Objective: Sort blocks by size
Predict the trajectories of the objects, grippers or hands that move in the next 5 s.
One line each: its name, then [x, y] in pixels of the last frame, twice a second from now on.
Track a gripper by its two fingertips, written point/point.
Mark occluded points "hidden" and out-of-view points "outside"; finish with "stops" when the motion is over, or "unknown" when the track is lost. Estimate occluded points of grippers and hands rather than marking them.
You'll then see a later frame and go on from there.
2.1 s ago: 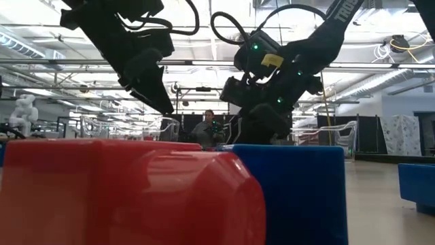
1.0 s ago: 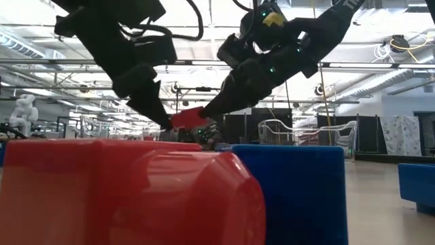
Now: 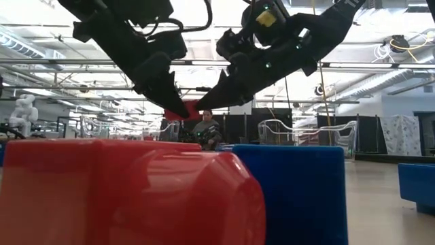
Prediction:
red block: [184, 111] [162, 115] [151, 106] [139, 114] hidden hidden hidden hidden hidden hidden hidden
robot's left gripper: [185, 118]/[186, 118] [163, 116]/[167, 118] [148, 112]/[153, 113] [133, 117]/[142, 119] [136, 118]/[145, 119] [149, 99]/[157, 96] [152, 93]/[158, 86] [143, 91]/[150, 87] [142, 90]/[150, 87] stops
robot's right gripper: [195, 107]/[195, 107] [196, 110]/[198, 112] [194, 111]/[197, 113] [190, 141]/[192, 141] [189, 138]/[187, 140] [201, 151]/[187, 148] [205, 156]/[199, 159] [176, 146]/[179, 140] [202, 158]/[210, 145] [189, 149]/[207, 153] [172, 133]/[195, 143]

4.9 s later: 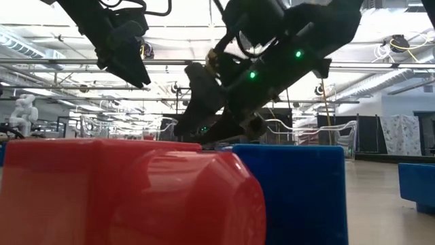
blue block: hidden hidden hidden hidden hidden hidden [155, 119] [155, 115] [160, 108] [155, 100] [138, 106]
robot's left gripper: [142, 87]/[149, 84] [141, 88]/[147, 85] [141, 88]/[147, 85] [140, 88]/[147, 85] [140, 93]/[147, 90] [149, 104]/[146, 102] [160, 102]/[147, 104] [163, 114]/[152, 119] [161, 114]/[157, 116] [154, 97]/[158, 99] [129, 109]/[137, 110]
robot's right gripper: [177, 132]/[199, 141] [172, 158]/[196, 163] [183, 163]/[197, 163] [169, 151]/[194, 156] [182, 158]/[194, 160] [179, 153]/[186, 152] [163, 123]/[168, 121] [158, 115]/[163, 114] [158, 117]/[166, 115] [179, 147]/[193, 144] [174, 142]/[188, 140]

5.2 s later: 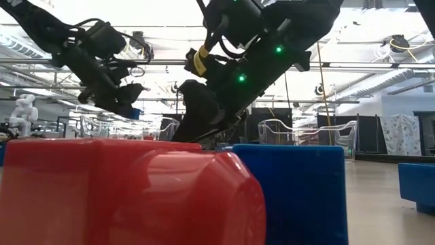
blue block: [130, 113] [125, 127] [121, 137] stops
yellow block: hidden hidden hidden hidden hidden hidden hidden [243, 118] [218, 98] [210, 95] [209, 97]
robot's left gripper: [124, 115]/[133, 115] [127, 118]/[140, 118] [147, 98]/[154, 92] [159, 72]/[160, 62] [164, 70]/[160, 64] [182, 83]/[180, 84] [193, 102]/[189, 106] [204, 96]/[202, 102] [211, 92]/[211, 96] [212, 94]/[211, 97] [211, 95]/[211, 96]
robot's right gripper: [174, 142]/[189, 140] [175, 142]/[188, 139] [191, 141]/[198, 135] [292, 127]/[287, 118] [335, 149]/[323, 142] [323, 167]/[316, 160] [301, 162]/[299, 159] [247, 121]/[247, 119] [221, 112]/[221, 110] [215, 105]/[216, 104] [217, 108]/[221, 104]

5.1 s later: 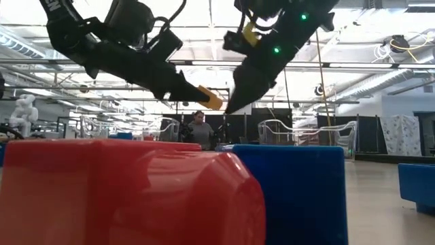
yellow block: [209, 98] [183, 109] [157, 120] hidden hidden hidden hidden hidden hidden hidden hidden
yellow block: hidden hidden hidden hidden hidden hidden [290, 147] [272, 132] [242, 107] [232, 99] [211, 100]
robot's left gripper: [207, 96]/[209, 98] [171, 104]/[176, 105] [150, 117]/[157, 117] [147, 118]/[158, 119] [169, 112]/[176, 112] [192, 93]/[193, 92] [200, 91]/[196, 89] [213, 100]/[206, 102] [224, 101]/[220, 101] [227, 96]/[224, 94] [229, 98]/[227, 97]
robot's right gripper: [226, 112]/[232, 106] [249, 134]/[256, 127] [258, 117]/[262, 112] [303, 106]/[296, 108] [313, 136]/[307, 136] [318, 158]/[312, 155] [315, 158]/[313, 157] [264, 125]/[264, 126] [243, 106]/[244, 107] [232, 98]/[233, 99] [228, 95]/[229, 96]

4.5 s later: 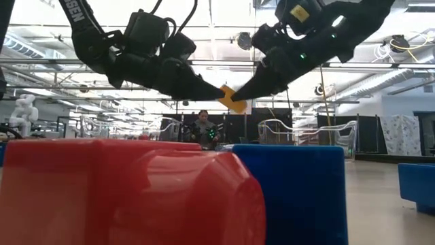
yellow block: [232, 99] [211, 100] [191, 101] [171, 102] [146, 119] hidden hidden hidden hidden hidden hidden
robot's left gripper: [227, 96]/[224, 94] [229, 98]/[227, 97] [222, 100]/[222, 99] [167, 102]/[173, 103] [138, 121]/[145, 122] [129, 118]/[136, 115] [94, 79]/[94, 66] outside outside outside outside
robot's right gripper: [232, 98]/[233, 99] [228, 95]/[229, 96] [230, 97]/[235, 98] [240, 114]/[250, 115] [221, 105]/[230, 109] [202, 105]/[207, 113] [192, 83]/[194, 94] [191, 85]/[195, 93] [192, 105]/[195, 111] [189, 104]/[193, 110] [189, 103]/[192, 108]

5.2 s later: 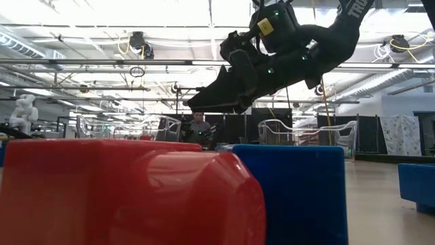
robot's left gripper: outside outside outside [84, 114]/[83, 117] [124, 109]/[128, 111] [129, 105]/[137, 107] [119, 98]/[125, 95] [76, 73]/[75, 61] outside outside outside
robot's right gripper: [189, 103]/[192, 108] [189, 102]/[192, 108] [189, 104]/[193, 110] [189, 104]/[193, 111] [190, 105]/[193, 111] [191, 109]/[195, 114] [191, 109]/[195, 115] [191, 109]/[195, 115] [192, 111]/[196, 117] stops

